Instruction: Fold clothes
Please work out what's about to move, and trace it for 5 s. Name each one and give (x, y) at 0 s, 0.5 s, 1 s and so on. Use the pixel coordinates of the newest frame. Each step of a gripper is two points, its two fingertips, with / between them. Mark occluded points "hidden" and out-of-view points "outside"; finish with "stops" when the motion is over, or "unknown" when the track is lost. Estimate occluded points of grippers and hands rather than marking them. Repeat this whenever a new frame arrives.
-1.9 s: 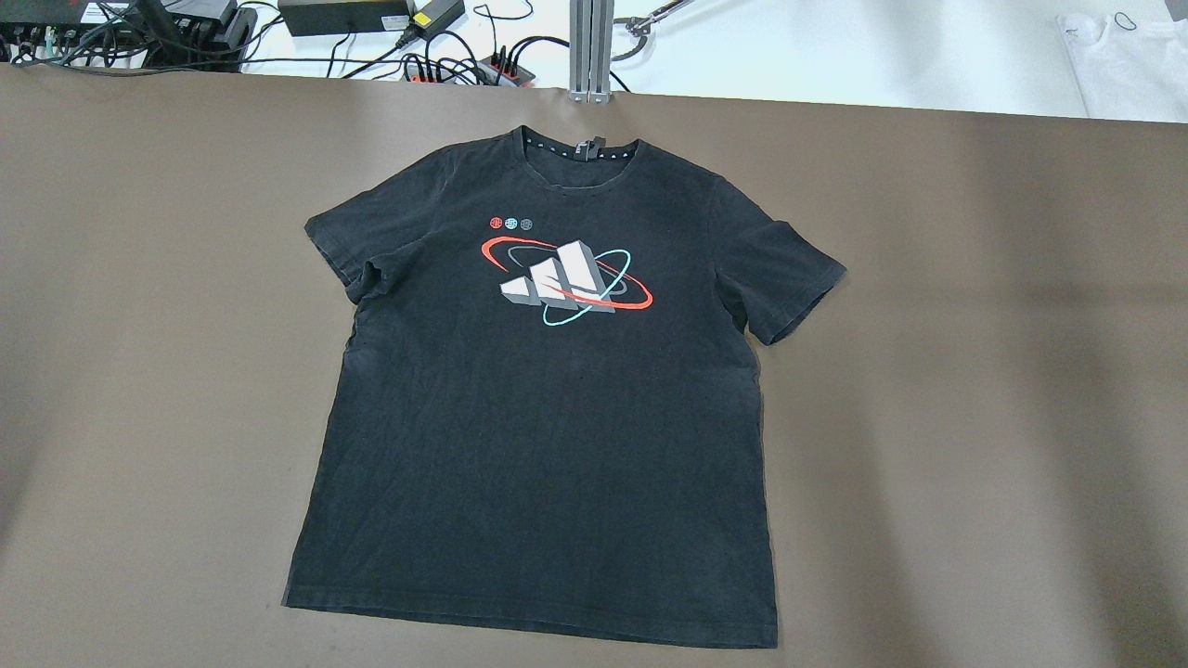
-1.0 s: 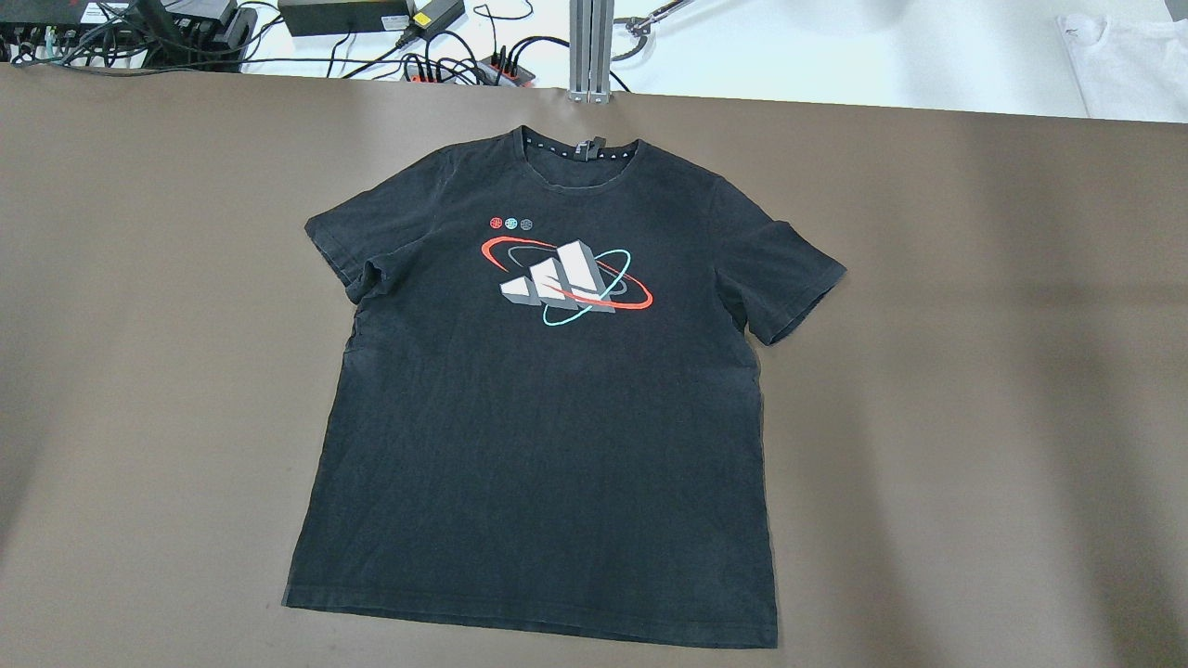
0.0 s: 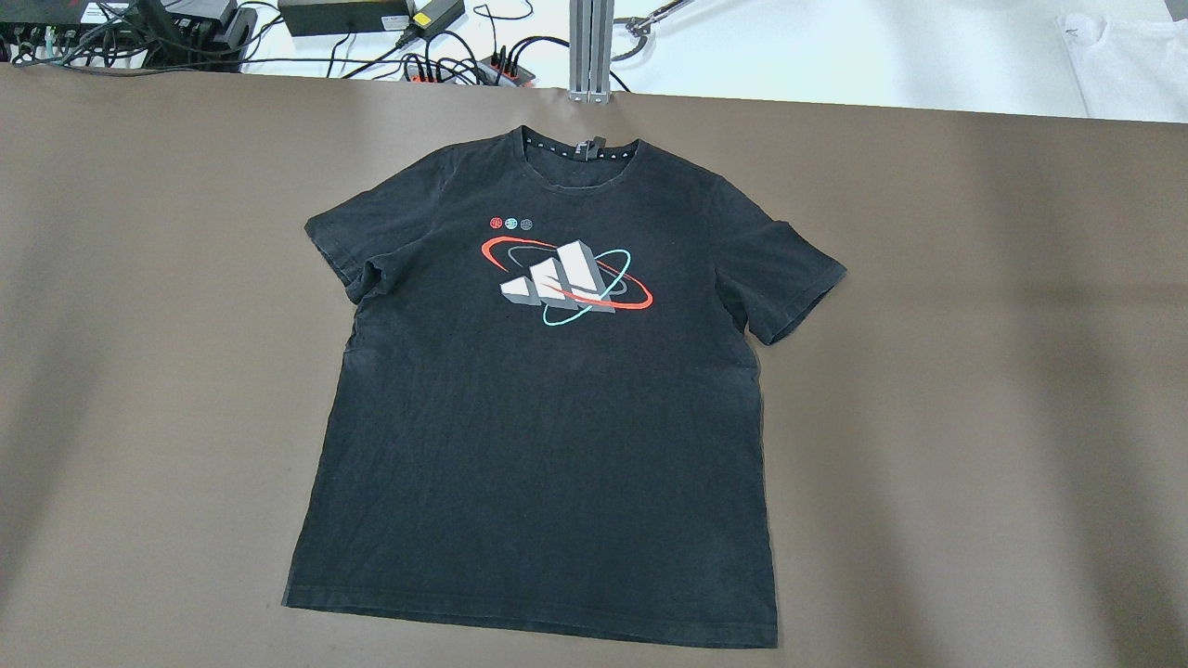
robot's left gripper: outside outside outside (16, 115)/(82, 149) (216, 159)/(271, 182) (266, 183)/(318, 200) (284, 208)/(320, 221) (291, 223)/(322, 234) (301, 229)/(321, 237) (318, 228)/(319, 229) (350, 205)/(351, 205)
robot's right gripper: outside outside outside (1049, 231)/(1124, 215) (867, 257)/(928, 253) (847, 262)/(907, 258) stops

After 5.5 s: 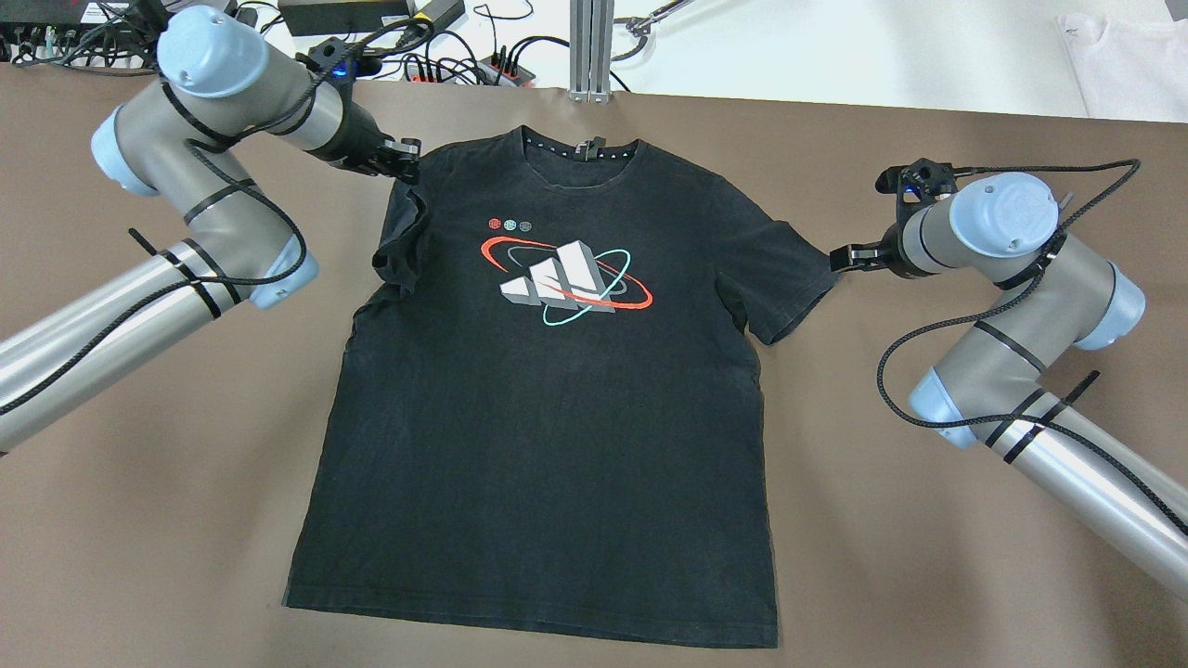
robot's left gripper: (414, 179)/(415, 179) (508, 214)/(509, 214) (527, 231)/(528, 231) (520, 226)/(552, 222) (502, 224)/(562, 215) (501, 223)/(561, 214) (497, 226)/(557, 217) (495, 227)/(555, 218) (499, 227)/(559, 218) (451, 220)/(511, 215) (410, 217)/(469, 217)
robot's right gripper: (843, 264)/(903, 259) (844, 264)/(903, 259) (843, 265)/(903, 261) (822, 246)/(880, 247) (818, 246)/(870, 253) (830, 260)/(870, 268) (829, 271)/(859, 276) (828, 270)/(848, 274) (835, 262)/(835, 262) (799, 227)/(799, 227) (711, 223)/(712, 223)

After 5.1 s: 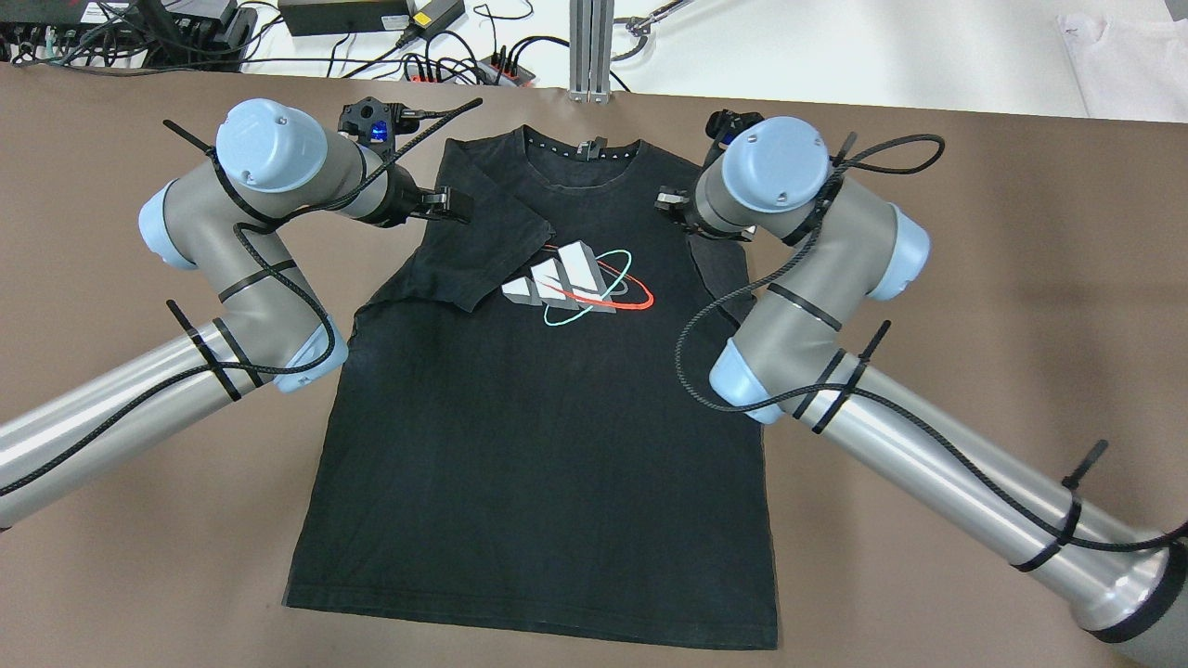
robot's left gripper: (409, 217)/(468, 217) (408, 217)/(467, 218) (409, 217)/(467, 217) (404, 222)/(463, 221) (344, 274)/(402, 261) (299, 375)/(357, 353) (261, 516)/(317, 495) (266, 593)/(324, 577) (279, 605)/(323, 594) (289, 602)/(315, 596) (298, 599)/(306, 597)
robot's right gripper: (686, 226)/(687, 226) (642, 222)/(643, 222) (639, 219)/(647, 222) (587, 222)/(647, 239) (586, 286)/(648, 306) (643, 409)/(703, 440) (676, 532)/(735, 568) (696, 572)/(755, 609) (708, 575)/(766, 611) stops

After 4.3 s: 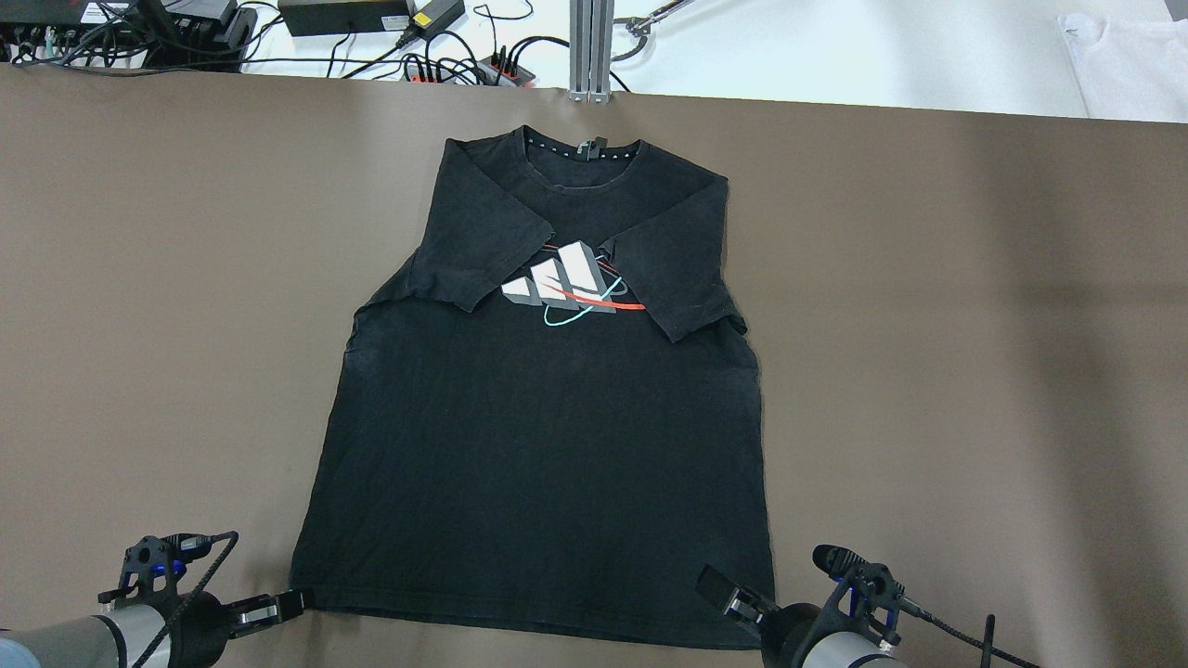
robot's left gripper: (289, 602)/(316, 596) (290, 601)/(313, 596) (304, 598)/(305, 597) (307, 598)/(309, 597) (307, 598)/(309, 597) (307, 597)/(308, 597) (306, 597)/(307, 597) (306, 597)/(307, 596) (307, 595)/(309, 594) (312, 574)/(314, 574) (306, 494)/(308, 493)
robot's right gripper: (708, 575)/(766, 611) (708, 575)/(766, 611) (726, 582)/(785, 616) (755, 626)/(814, 657) (760, 647)/(786, 661) (760, 645)/(790, 659) (767, 639)/(783, 646) (771, 622)/(785, 628) (768, 615)/(769, 615) (759, 597)/(760, 597) (776, 529)/(777, 529)

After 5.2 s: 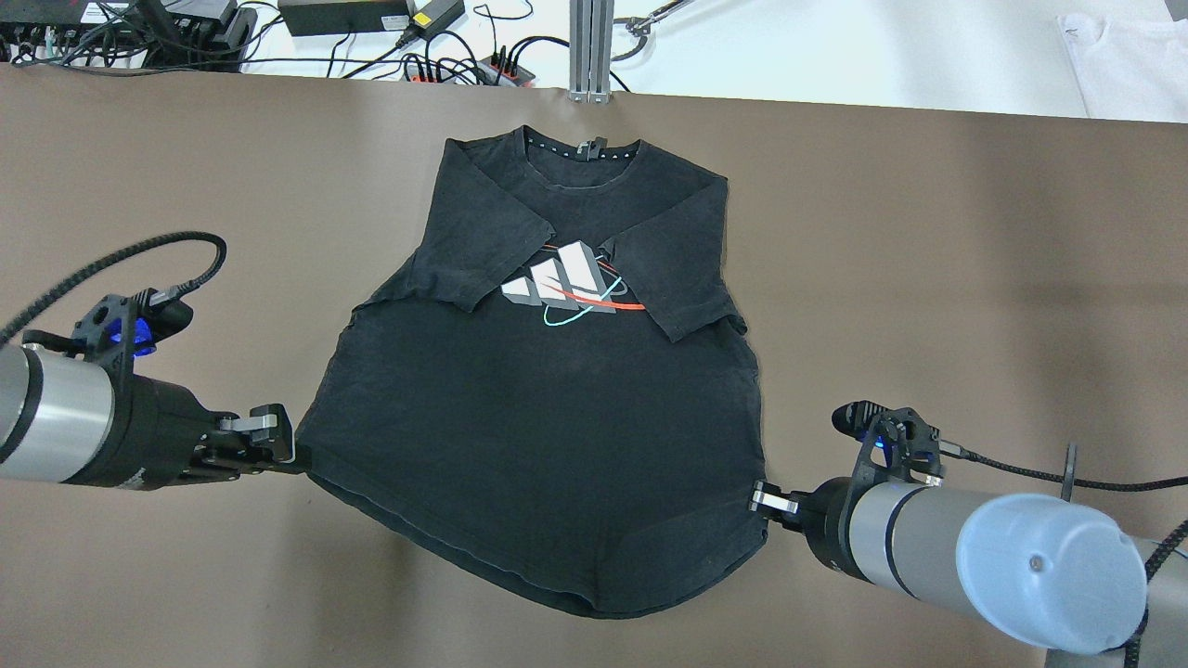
black printed T-shirt: (557, 377) (539, 453) (526, 536) (534, 505) (537, 449) (533, 431) (540, 404) (532, 386) (539, 381) stops
robot's left gripper: (308, 461)/(310, 460) (263, 572)/(266, 572) outside (273, 546)/(275, 546) (298, 401)/(300, 400) (322, 325)/(324, 324) (346, 255)/(348, 254) (370, 226)/(372, 226) (348, 224)/(355, 224) (282, 224)/(340, 225) (251, 323)/(308, 332)
robot's right gripper: (767, 505)/(767, 505) outside outside outside (771, 511)/(772, 511) (777, 422)/(778, 422) (783, 346)/(784, 346) (763, 318)/(764, 318) (760, 312)/(763, 313) (746, 304)/(806, 309) (725, 324)/(790, 329)

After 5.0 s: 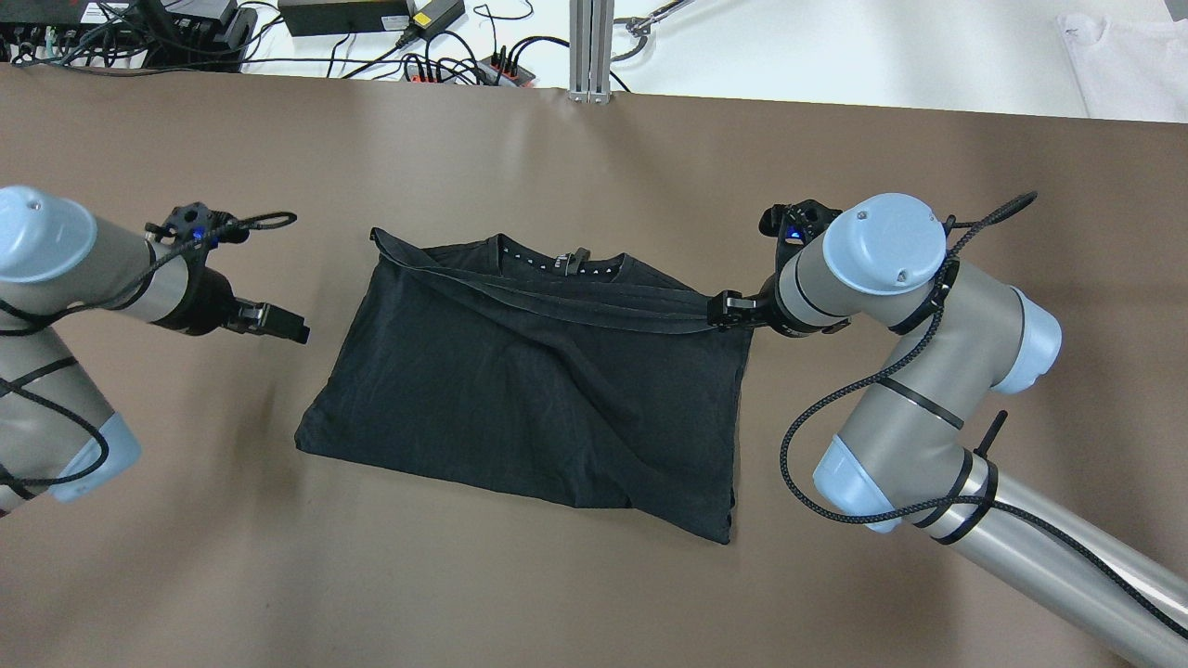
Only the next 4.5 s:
black printed T-shirt: (540, 380) (540, 380) (540, 380) (538, 379) (526, 366) (525, 338) (525, 304) stops
robot's left gripper: (251, 325)/(307, 334) (276, 410)/(326, 420) (298, 437)/(331, 444) (322, 441)/(324, 442) (297, 375)/(299, 375) (332, 240)/(334, 240) (404, 152)/(406, 153) (399, 123)/(413, 127) (348, 93)/(401, 105) (342, 98)/(398, 110)
robot's right gripper: (724, 324)/(790, 329) (720, 324)/(786, 329) (720, 324)/(785, 329) (718, 324)/(783, 329) (716, 326)/(781, 331) (712, 331)/(777, 337) (707, 336)/(772, 342) (705, 339)/(770, 345) (678, 351)/(736, 371) (654, 371)/(701, 398)

